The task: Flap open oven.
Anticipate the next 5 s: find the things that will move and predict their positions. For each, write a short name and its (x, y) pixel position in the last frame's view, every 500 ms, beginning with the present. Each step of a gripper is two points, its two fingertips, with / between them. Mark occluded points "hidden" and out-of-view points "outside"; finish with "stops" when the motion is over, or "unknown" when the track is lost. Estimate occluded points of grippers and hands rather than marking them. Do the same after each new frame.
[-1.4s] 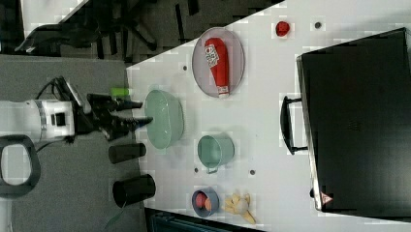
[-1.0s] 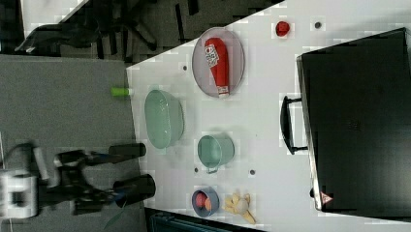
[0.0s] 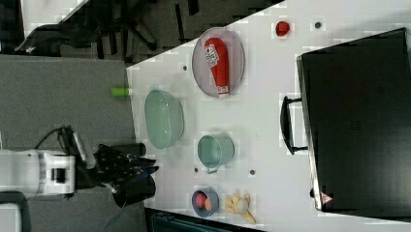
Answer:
blue oven door with black handle: (304, 125) (304, 125) (304, 125) (304, 125) (304, 125) (304, 125) (300, 125) (296, 124) (291, 124) stops
black robot gripper: (159, 168)/(155, 161) (198, 152)/(194, 145) (235, 142)/(230, 136) (268, 137)/(264, 134) (302, 133)/(297, 131) (305, 129)/(299, 128) (298, 127)/(292, 126) (288, 126)/(283, 125) (278, 125)/(273, 124) (271, 125)/(267, 124) (267, 126)/(263, 125)

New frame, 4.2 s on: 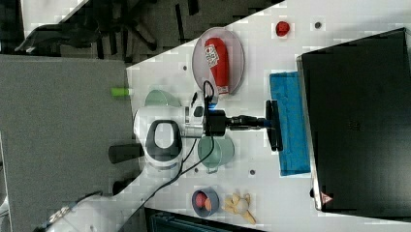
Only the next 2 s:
black robot gripper: (274, 124)/(270, 123) (270, 125)/(266, 124) (266, 126)/(262, 126) (234, 121)/(230, 120) (182, 112)/(178, 109)

